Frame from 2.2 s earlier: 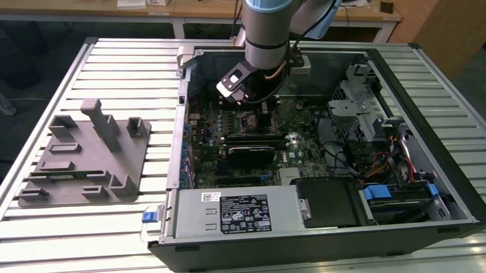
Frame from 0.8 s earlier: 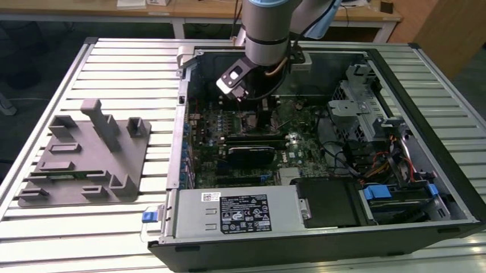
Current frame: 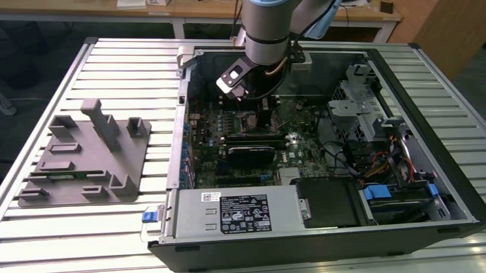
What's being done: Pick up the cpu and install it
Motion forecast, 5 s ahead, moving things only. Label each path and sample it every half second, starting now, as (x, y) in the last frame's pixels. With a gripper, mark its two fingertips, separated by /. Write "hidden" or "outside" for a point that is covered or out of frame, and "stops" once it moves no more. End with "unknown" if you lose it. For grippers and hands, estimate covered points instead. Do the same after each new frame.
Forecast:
gripper: (260, 128)/(258, 112) (259, 126)/(258, 115) (259, 123)/(258, 119) (259, 121)/(259, 121) stops

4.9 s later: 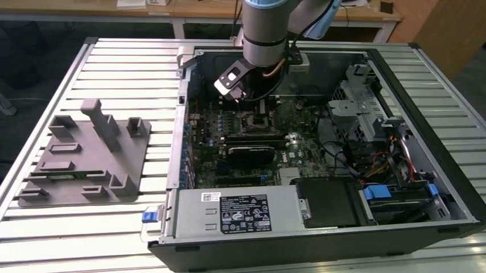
gripper: (257, 122)/(257, 122) (257, 122)/(257, 122) (257, 122)/(257, 122) (257, 122)/(257, 122) (257, 122)/(257, 122) (257, 121)/(257, 121) (258, 120)/(258, 119) (258, 118)/(258, 117) (258, 115)/(258, 115) (259, 112)/(259, 112) (259, 110)/(259, 109)

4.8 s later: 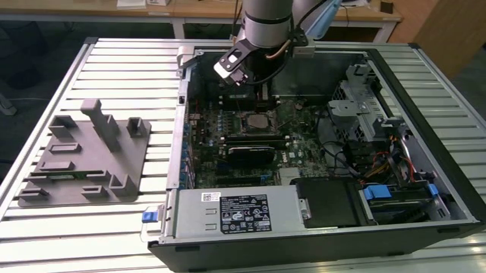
gripper: (259, 111)/(259, 111) (259, 108)/(259, 108) (259, 106)/(259, 106) (260, 105)/(260, 105) (260, 105)/(260, 105) (260, 105)/(260, 105) (260, 104)/(260, 103) (260, 102)/(260, 102) (261, 102)/(261, 102) (264, 102)/(264, 102) (268, 102)/(268, 101)

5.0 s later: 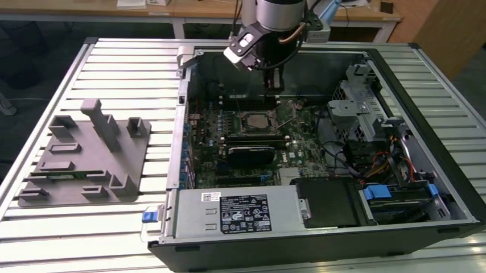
gripper: (268, 102)/(268, 101) (272, 102)/(272, 101) (276, 102)/(276, 101) (280, 101)/(280, 101) (284, 101)/(283, 101) (288, 101)/(288, 101) (292, 101)/(292, 101) (297, 101)/(297, 101) (302, 101)/(302, 101) (304, 103)/(304, 103) (303, 106)/(303, 106)

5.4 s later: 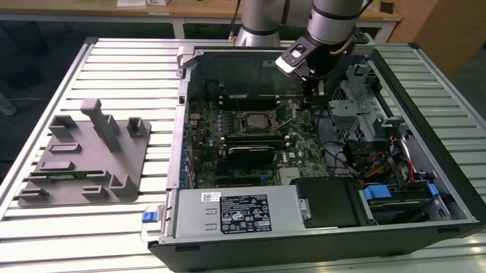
metal CPU socket retention frame: (286, 114) (286, 114) (286, 114) (286, 114) (284, 113) (282, 112) (275, 110) (269, 111) (258, 121) stops
gripper: (303, 108)/(303, 108) (302, 110)/(302, 110) (302, 110)/(302, 110) (300, 110)/(300, 110) (297, 110)/(297, 110) (293, 110)/(293, 110) (285, 110)/(285, 110) (279, 111)/(279, 110) (275, 111)/(275, 111) (273, 111)/(273, 111) (271, 111)/(271, 111)

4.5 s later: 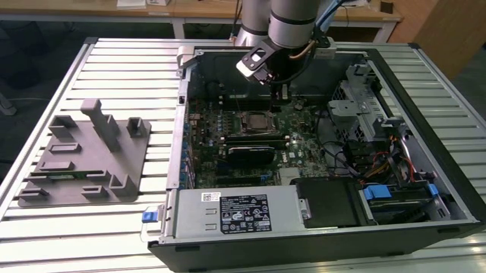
gripper: (273, 111)/(273, 111) (271, 111)/(271, 111) (269, 112)/(269, 112) (266, 112)/(266, 112) (263, 114)/(263, 113) (260, 114)/(260, 114) stops

